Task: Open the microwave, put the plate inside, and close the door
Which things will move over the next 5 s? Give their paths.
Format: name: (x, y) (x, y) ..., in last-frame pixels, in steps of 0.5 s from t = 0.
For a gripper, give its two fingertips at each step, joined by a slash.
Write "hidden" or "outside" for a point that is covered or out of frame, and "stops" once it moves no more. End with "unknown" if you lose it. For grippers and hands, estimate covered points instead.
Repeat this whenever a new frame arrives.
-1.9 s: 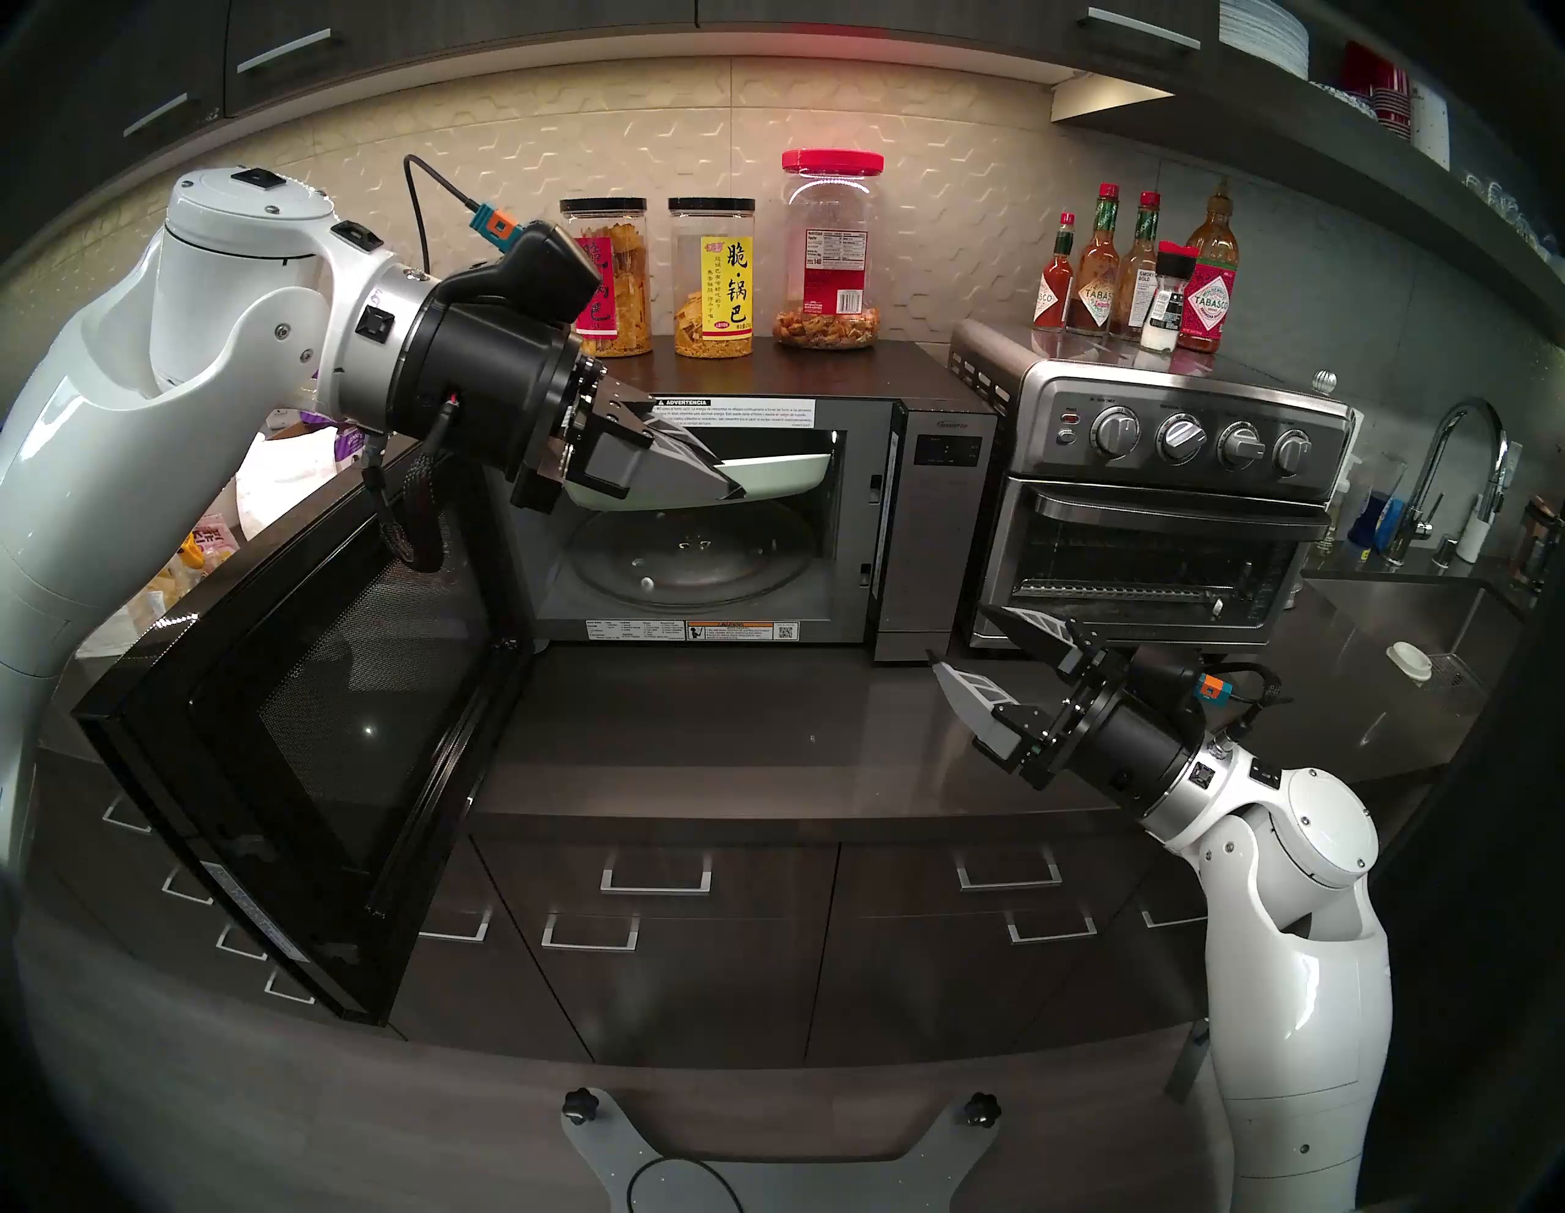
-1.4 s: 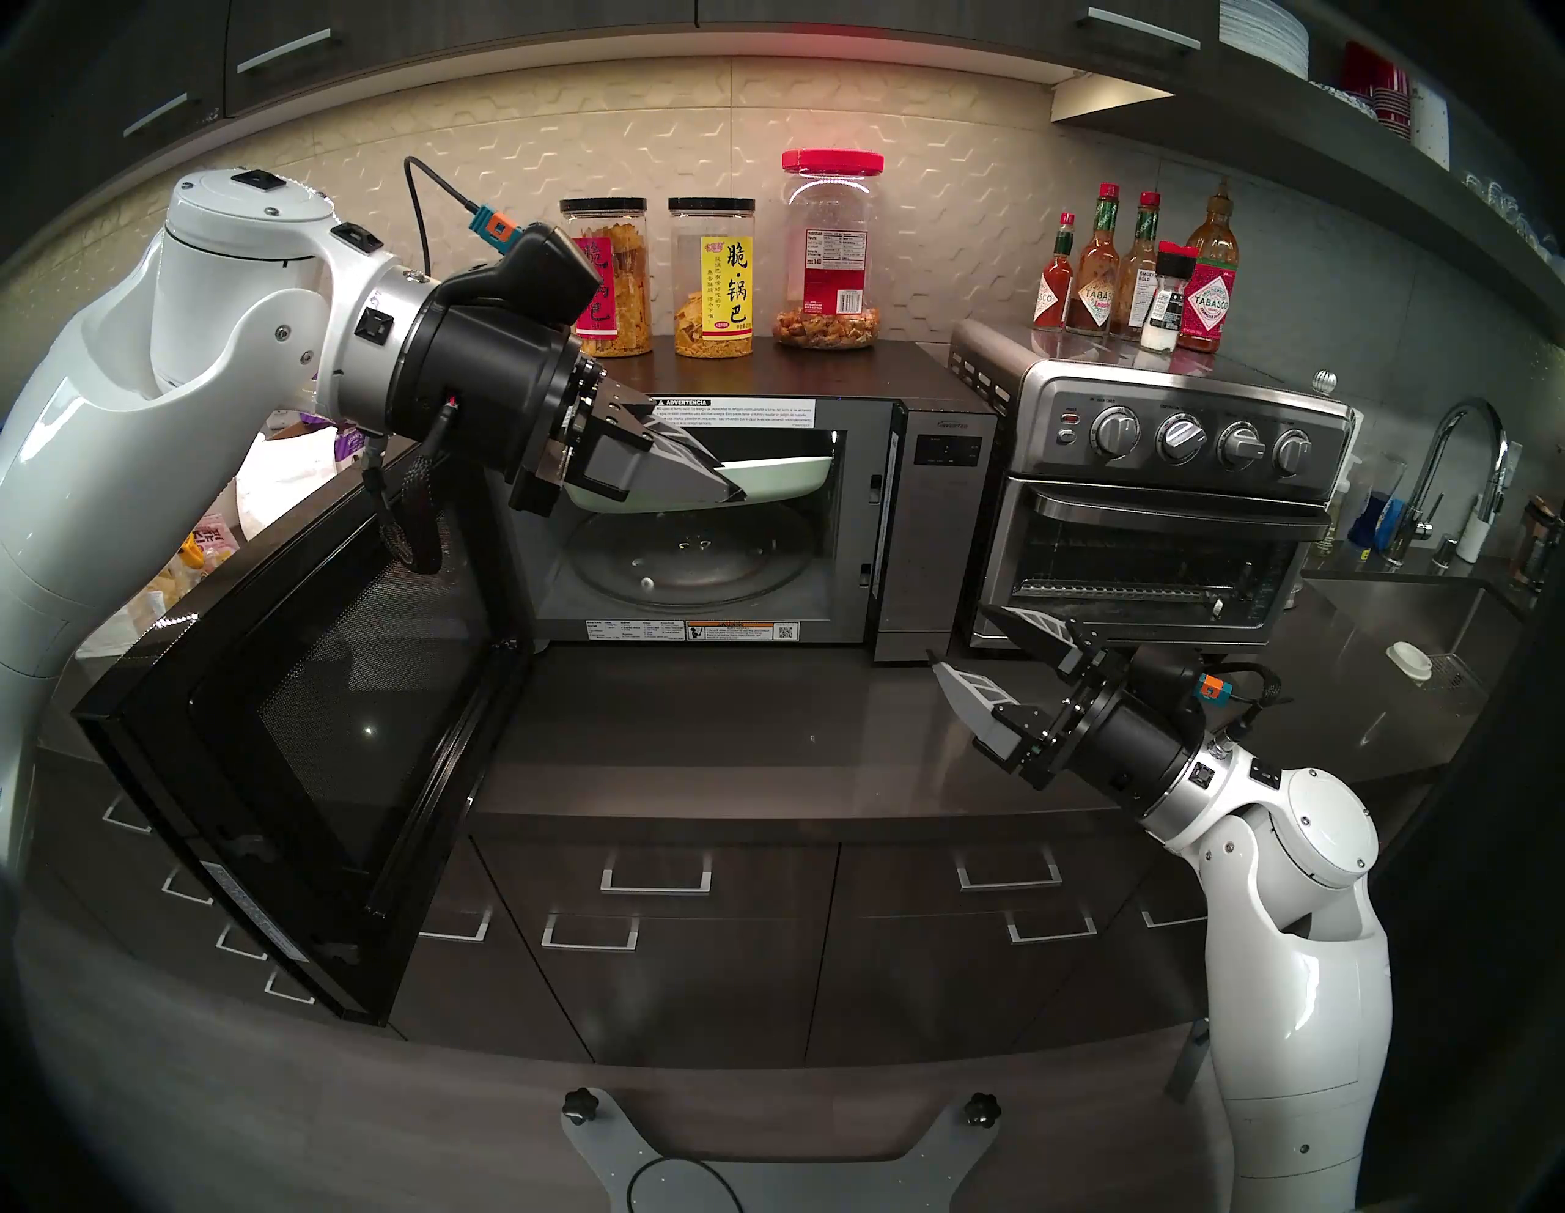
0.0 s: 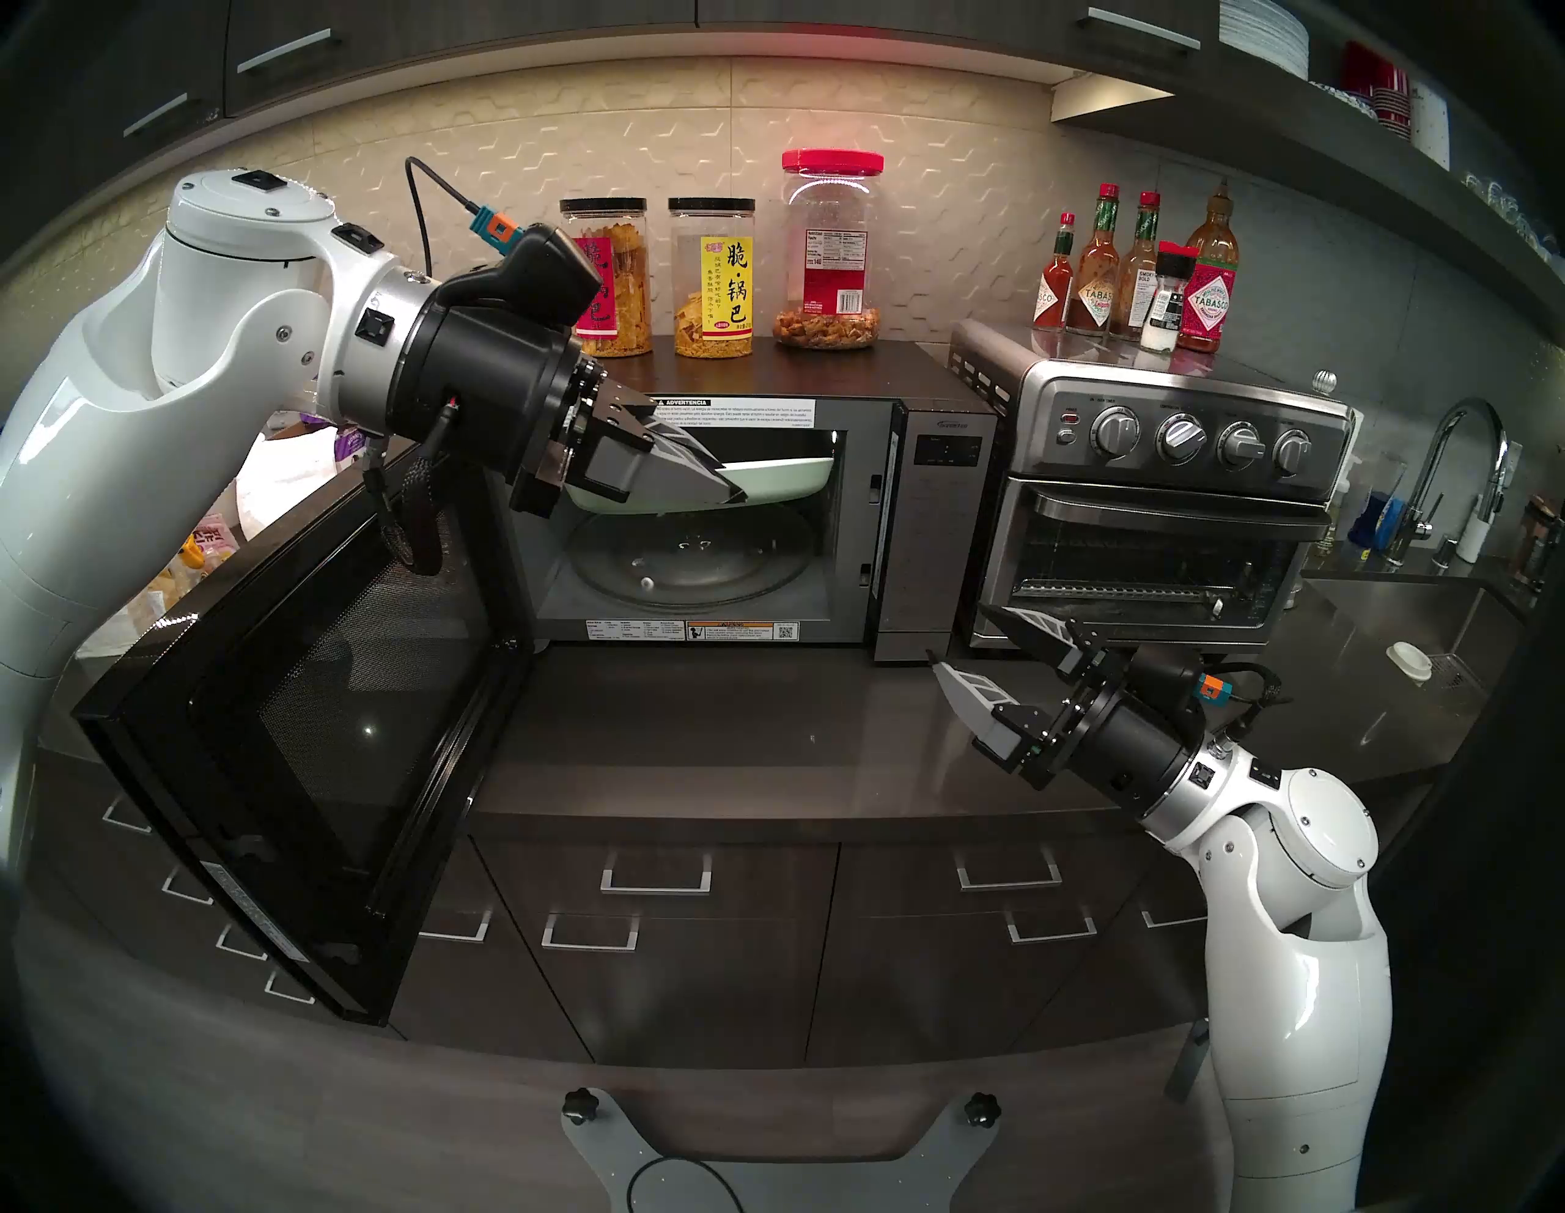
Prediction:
robot's right gripper: (982, 615)/(934, 661) (982, 615)/(933, 661) (982, 615)/(933, 661) (982, 615)/(933, 661) (982, 614)/(933, 660) (969, 615)/(922, 663) (940, 594)/(893, 646) (904, 567)/(861, 628) (900, 515)/(861, 585) (900, 484)/(867, 548) (906, 453)/(884, 517)

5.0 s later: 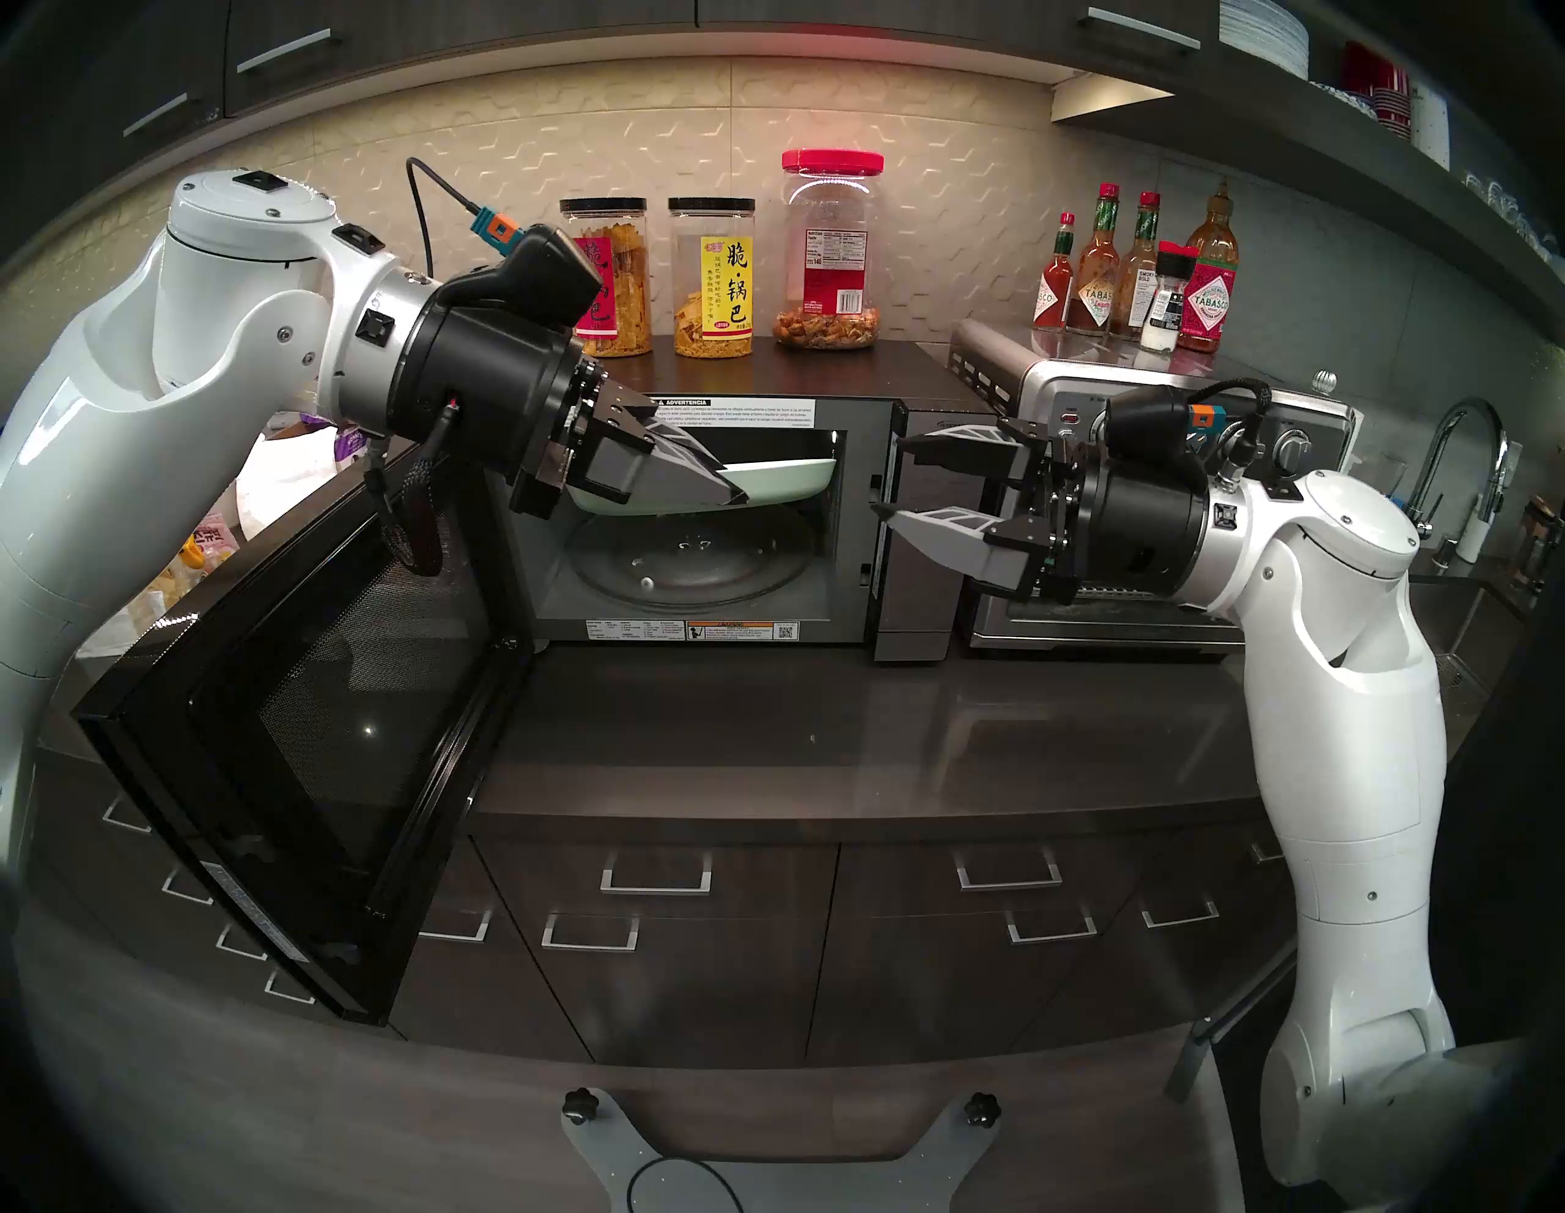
light green plate: (702, 487) (702, 487) (702, 487) (702, 487) (706, 488) (712, 489) (719, 491) (729, 506) (729, 531) (729, 567) (733, 587)
robot's left gripper: (735, 492)/(736, 495) (735, 492)/(736, 495) (735, 492)/(736, 495) (735, 492)/(736, 494) (735, 492)/(736, 494) (735, 492)/(736, 494) (737, 492)/(737, 495) (739, 518)/(739, 521) (726, 555)/(725, 559) (715, 606)/(713, 610) (702, 648)/(700, 652)
robot's right gripper: (906, 453)/(884, 517) (890, 450)/(876, 506) (858, 440)/(841, 488) (857, 426)/(844, 470) (854, 431)/(853, 483) (866, 440)/(873, 496) (869, 447)/(881, 503) (873, 452)/(887, 509) (889, 471)/(906, 530) (902, 518)/(929, 588) (901, 563)/(943, 646)

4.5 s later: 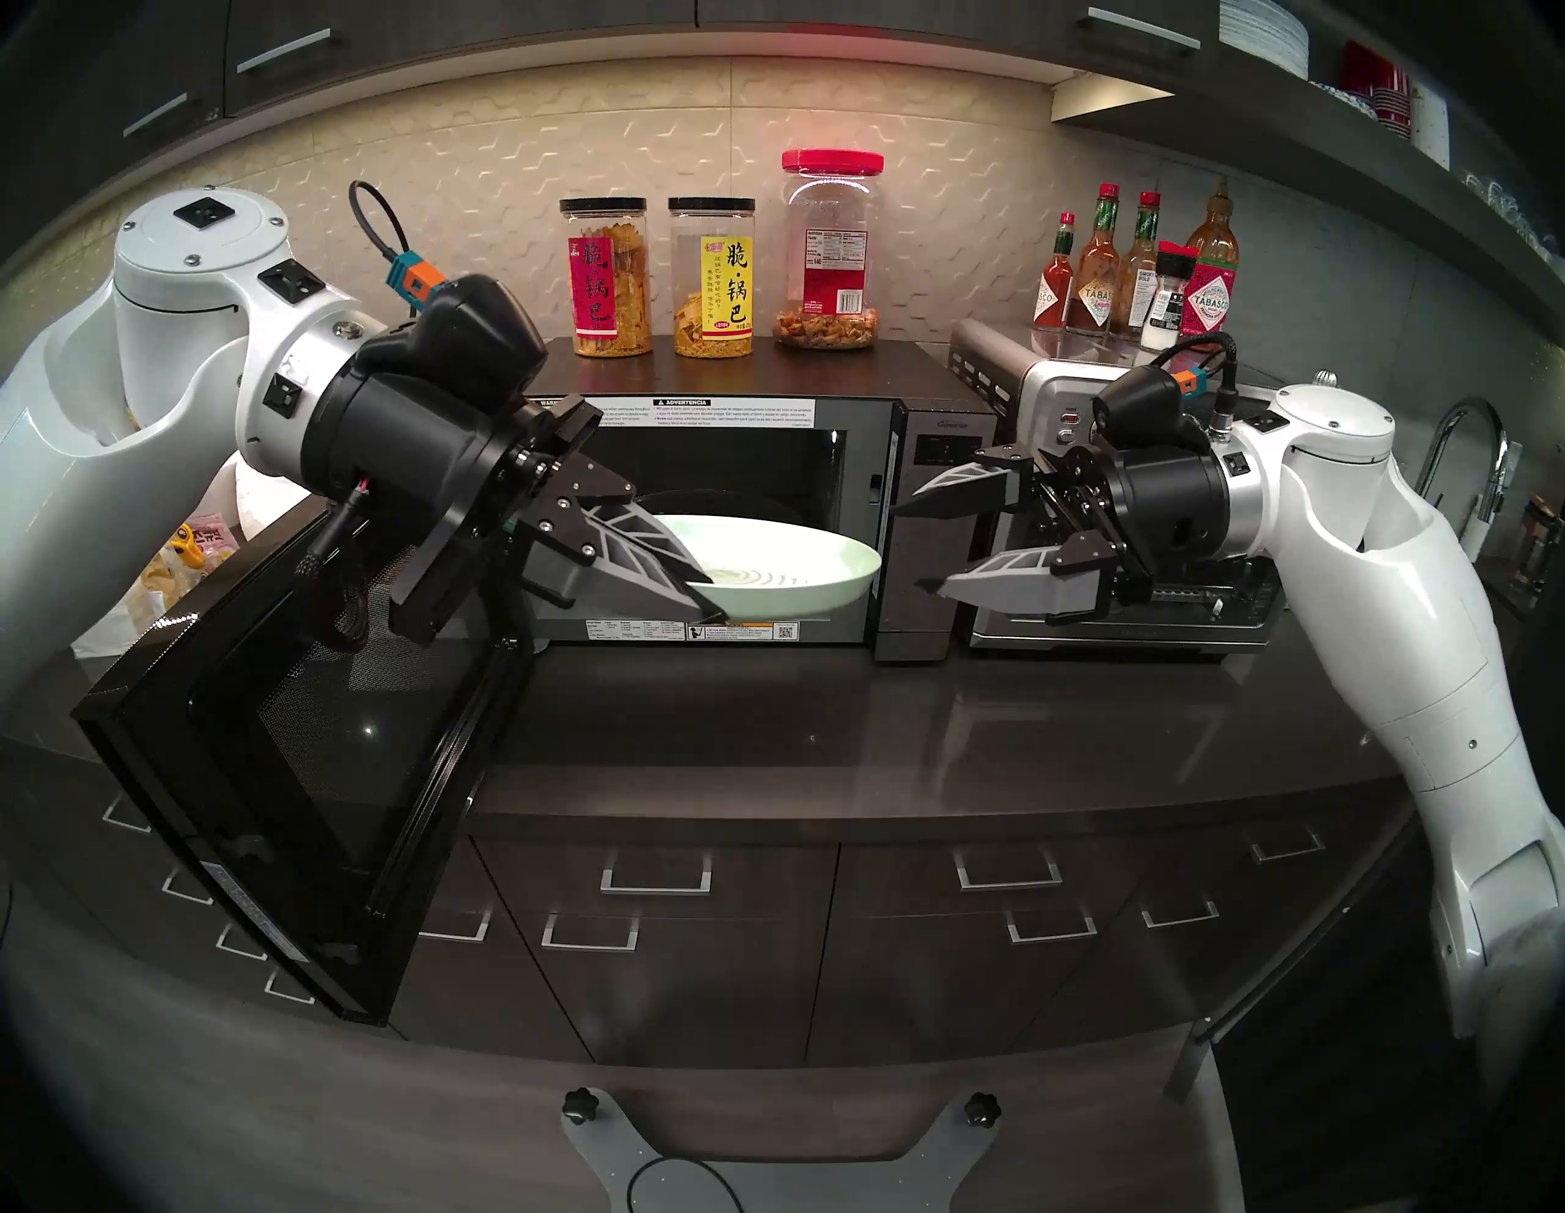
light green plate: (729, 567) (733, 587) (737, 606) (741, 613) (743, 613) (741, 619) (751, 608) (768, 593) (762, 591) (741, 594) (736, 590)
robot's left gripper: (715, 606)/(713, 610) (702, 648)/(700, 652) (699, 652)/(696, 656) (702, 650)/(699, 655) (720, 606)/(717, 610) (720, 613)/(716, 619) (719, 615)/(715, 620) (709, 627)/(705, 632) (707, 625)/(703, 630) (701, 615)/(697, 620) (701, 601)/(698, 606)
robot's right gripper: (902, 518)/(929, 588) (901, 563)/(943, 646) (891, 610)/(949, 708) (888, 628)/(954, 733) (887, 639)/(957, 745) (887, 648)/(961, 755) (878, 606)/(944, 707) (862, 560)/(918, 655) (856, 543)/(914, 638) (865, 569)/(899, 625) (875, 591)/(889, 614)

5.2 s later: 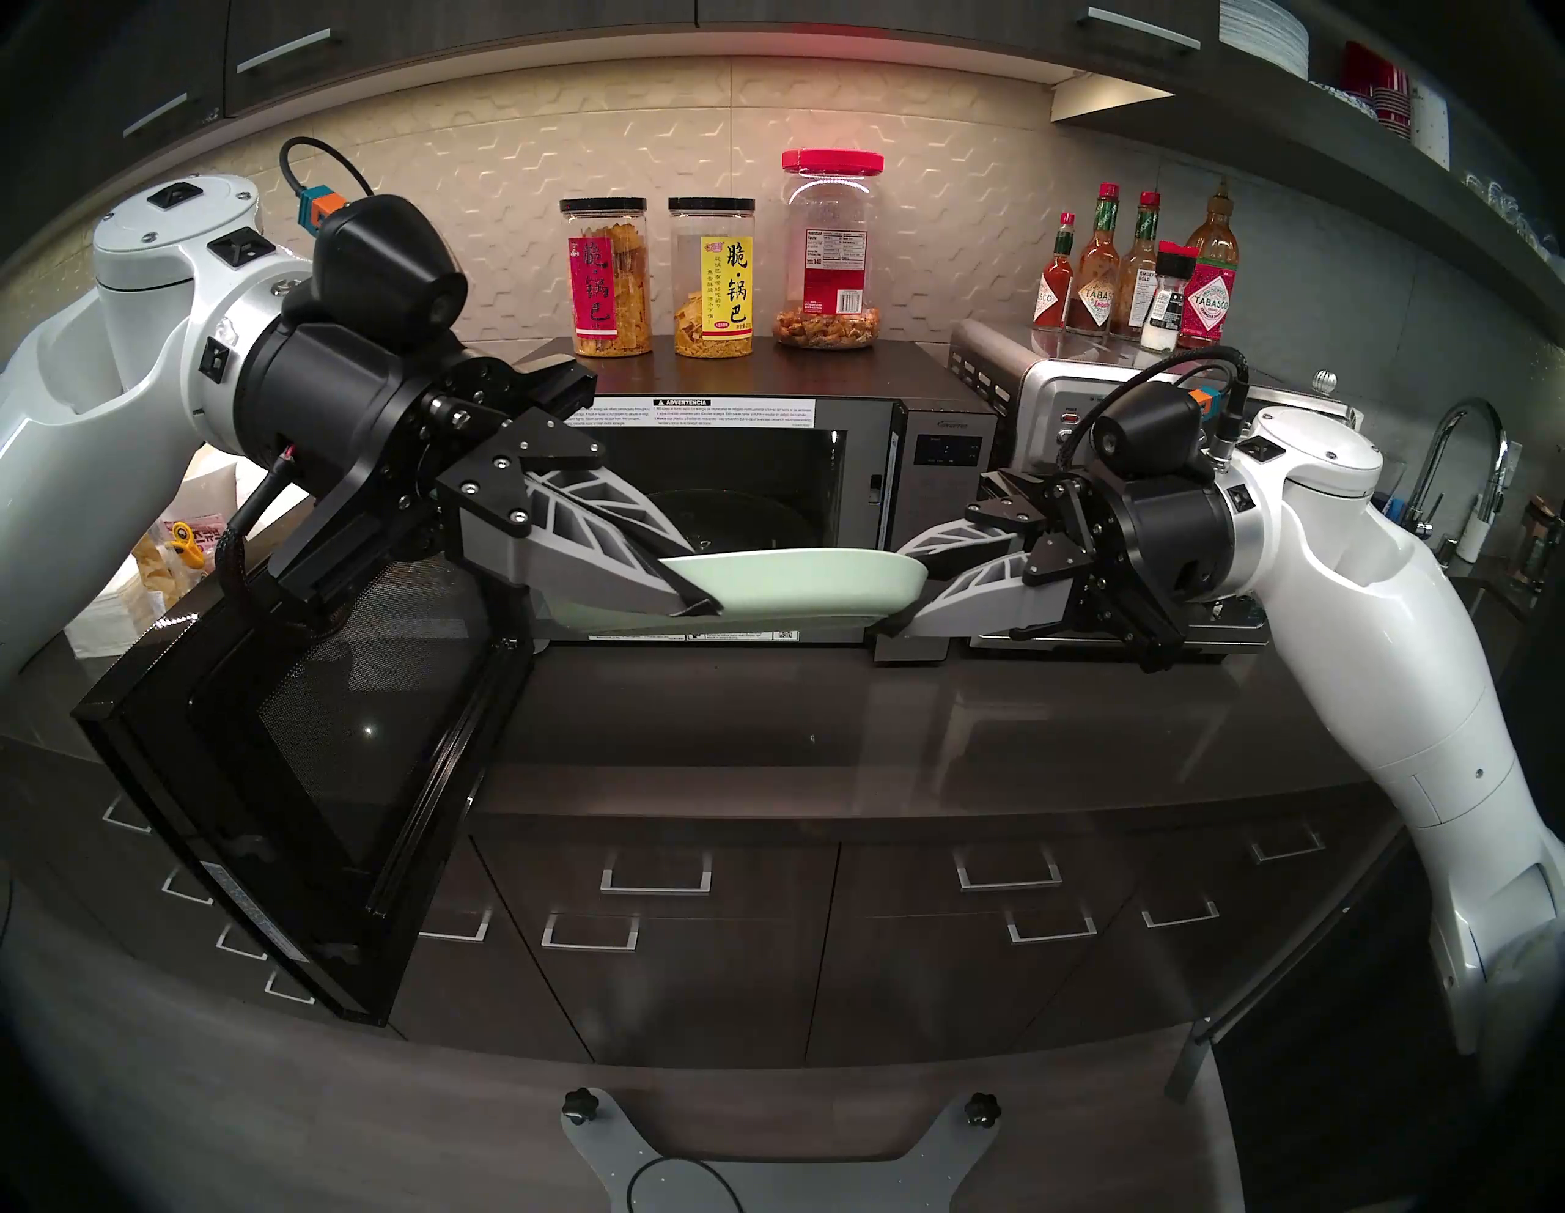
light green plate: (736, 589) (752, 558) (758, 548) (770, 538) (812, 591) (812, 594) (810, 599) (807, 603) stops
robot's left gripper: (702, 600)/(698, 606) (712, 590)/(704, 601) (750, 522)/(672, 664) (735, 472)/(683, 609) (668, 398)/(611, 542) (590, 370)/(524, 507) (536, 319)/(504, 433) (509, 296)/(501, 399) (464, 226)/(471, 312) (436, 219)/(455, 286) (436, 230)/(463, 292)
robot's right gripper: (875, 592)/(888, 613) (877, 585)/(888, 603) (881, 579)/(886, 588) (885, 582)/(889, 590) (890, 610)/(892, 614) (886, 615)/(888, 619) (883, 618)/(885, 621) (879, 624)/(880, 627) (870, 629)/(871, 632) stops

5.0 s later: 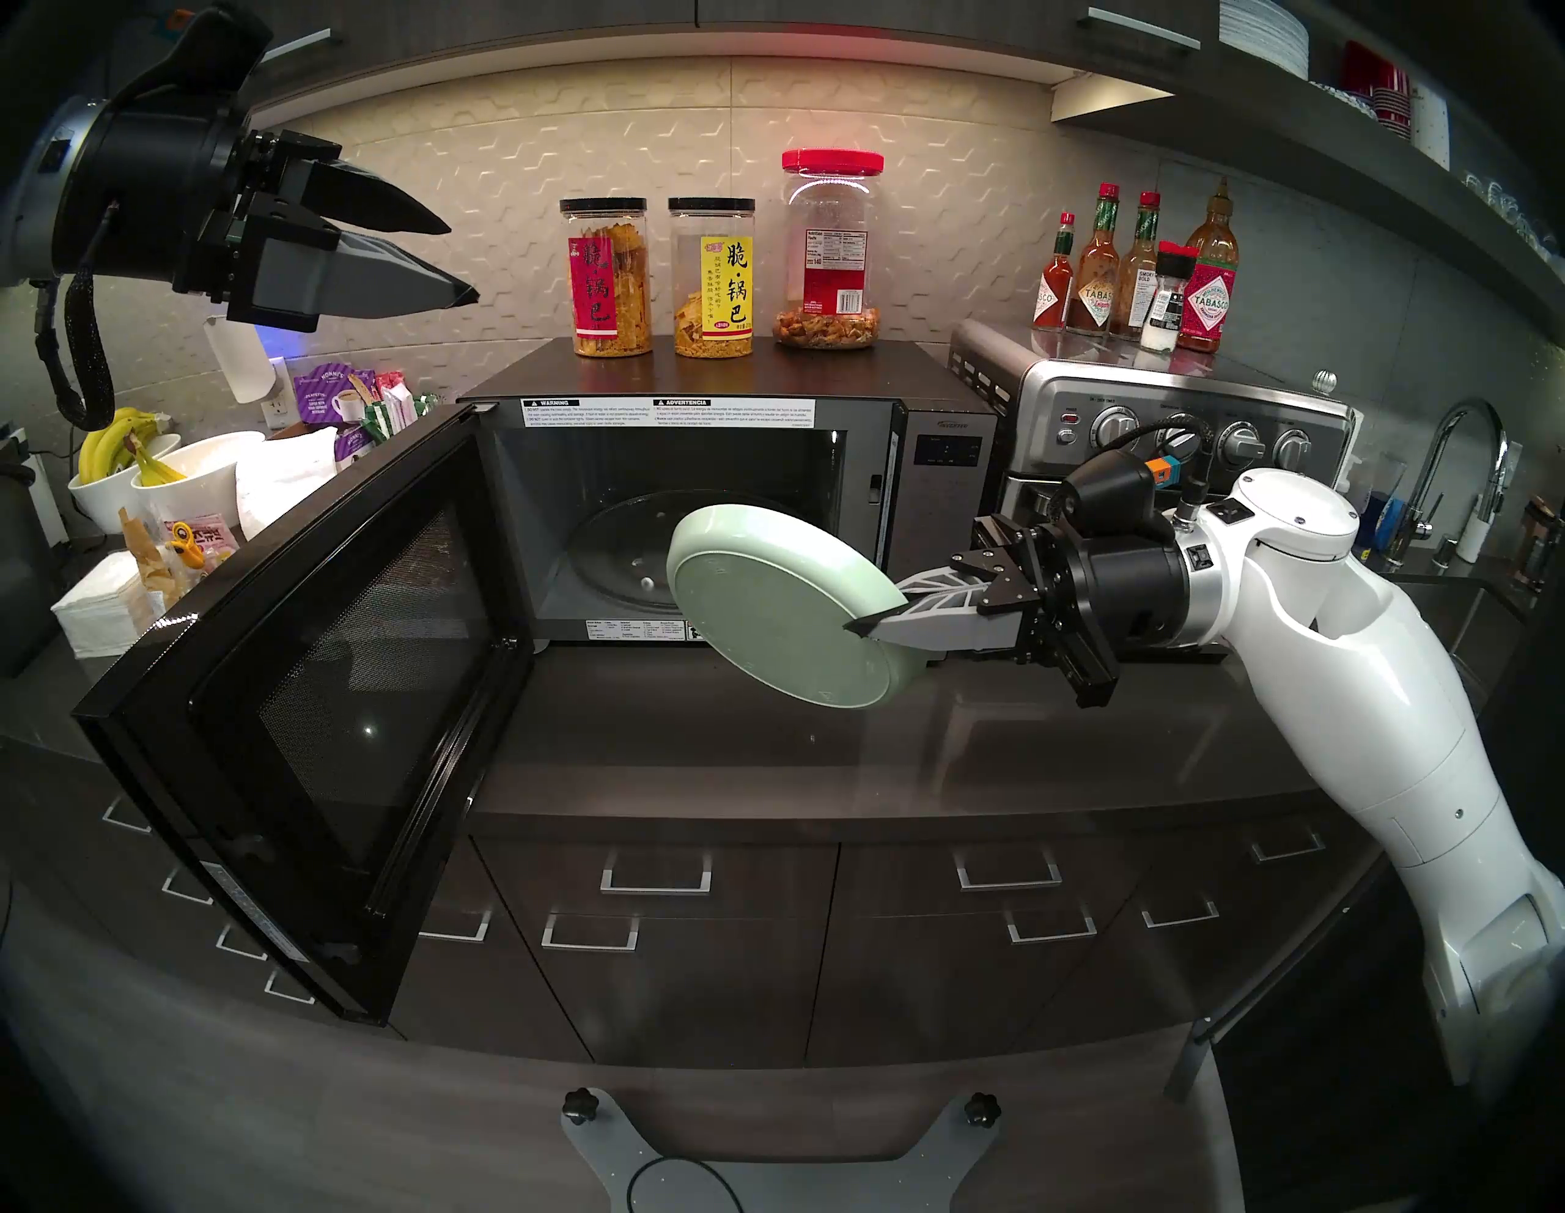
light green plate: (797, 606) (797, 604) (797, 602) (797, 603) (795, 611) (797, 615) (801, 618) (805, 625) (812, 637) stops
robot's left gripper: (434, 230)/(461, 292) (461, 221)/(486, 288) (463, 186)/(485, 251) (438, 138)/(455, 192) (370, 109)/(382, 148) (269, 168)/(275, 182) outside/(194, 272) outside/(155, 354) (146, 373)/(157, 406) outside/(144, 378) outside/(148, 362)
robot's right gripper: (863, 626)/(864, 629) (863, 623)/(864, 626) (862, 623)/(863, 626) (863, 622)/(864, 625) (858, 628)/(859, 632) (860, 636)/(861, 639) (865, 637)/(866, 641) (872, 643)/(874, 647) (876, 658)/(877, 662) stops

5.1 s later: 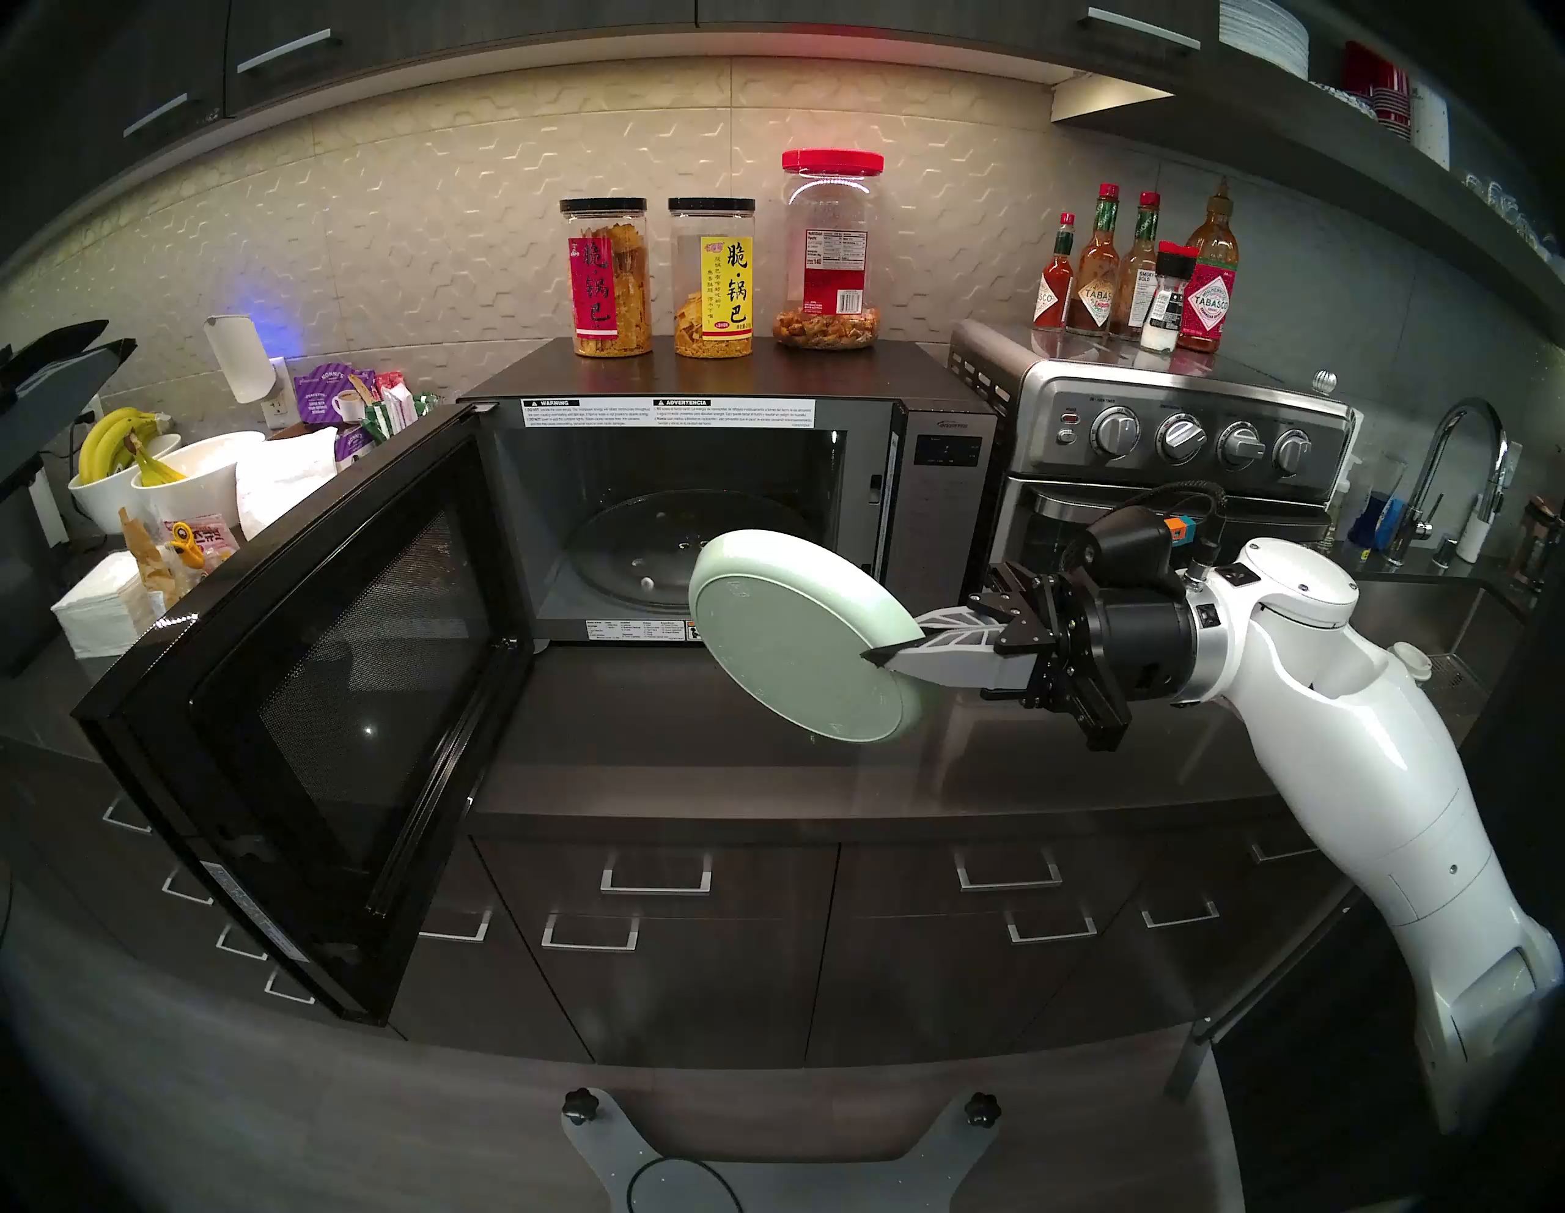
light green plate: (817, 636) (819, 631) (809, 648) (745, 659) (679, 655) (632, 633) (608, 630) (597, 620) (615, 601) (636, 585) (643, 572)
robot's right gripper: (879, 656)/(880, 659) (885, 653)/(886, 656) (879, 671)/(880, 675) (815, 697)/(816, 701) (736, 718)/(736, 722) (691, 698)/(691, 703) (639, 685)/(638, 689) (611, 679)/(611, 683) (632, 646)/(632, 649) (640, 637)/(640, 640) (645, 627)/(645, 630)

